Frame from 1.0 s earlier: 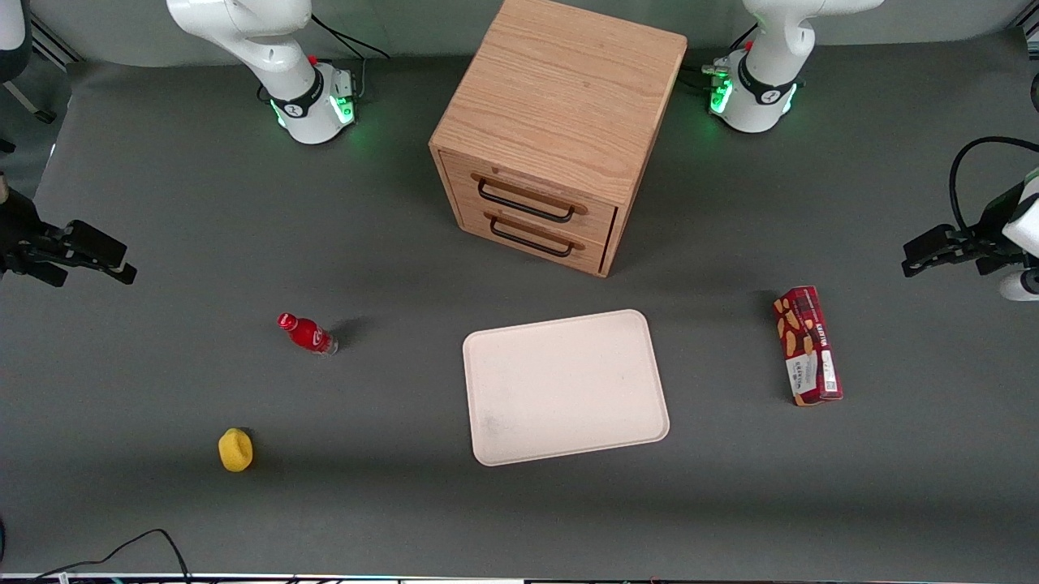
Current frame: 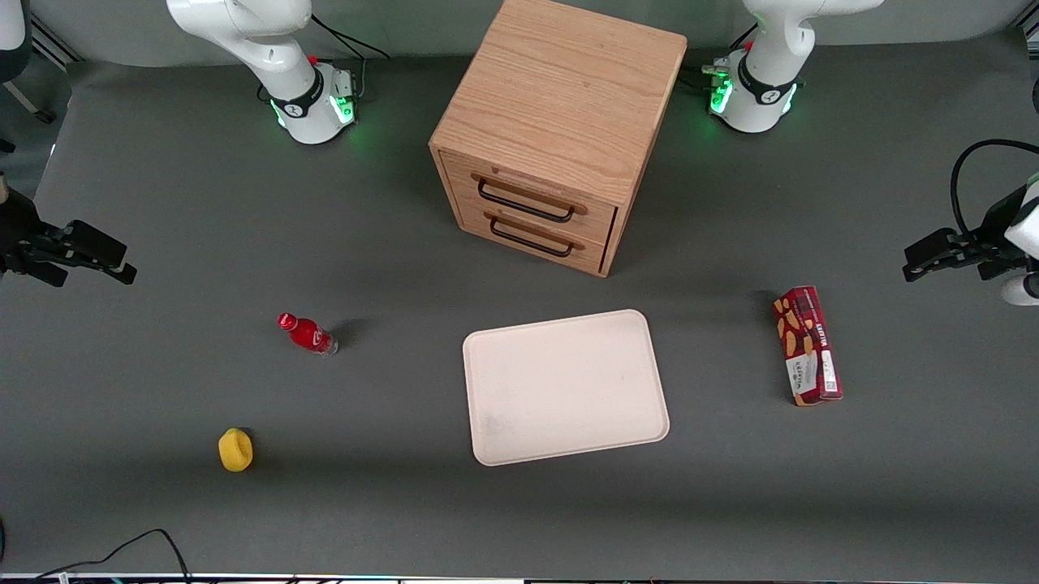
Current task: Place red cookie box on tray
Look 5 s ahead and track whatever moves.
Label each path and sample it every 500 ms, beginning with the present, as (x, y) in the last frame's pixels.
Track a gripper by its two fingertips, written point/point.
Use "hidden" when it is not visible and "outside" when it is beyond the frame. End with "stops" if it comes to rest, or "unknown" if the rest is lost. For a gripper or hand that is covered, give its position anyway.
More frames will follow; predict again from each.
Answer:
red cookie box: (807, 346) (807, 346) (807, 346) (807, 346) (807, 346) (807, 346) (807, 346) (804, 348) (753, 348) (662, 352) (645, 361)
gripper: (908, 276)/(978, 274) (908, 276)/(977, 274) (906, 276)/(976, 274) (901, 277)/(970, 276) (847, 326)/(902, 322) (810, 335)/(858, 330) (802, 344)/(831, 341) (811, 348)/(815, 347) (767, 351)/(771, 350) (659, 357)/(663, 356) (644, 365)/(647, 365)

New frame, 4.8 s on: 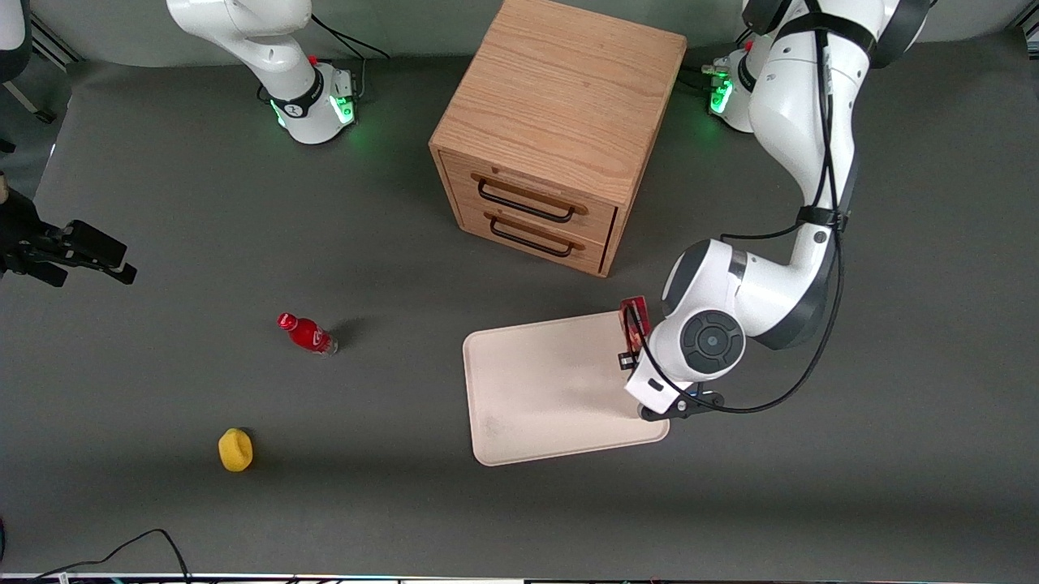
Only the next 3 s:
gripper: (647, 359)/(650, 358) (643, 368)/(647, 367) (639, 374)/(676, 366) (762, 346)/(819, 332) (889, 324)/(954, 313) (932, 299)/(999, 292) (922, 278)/(989, 272)

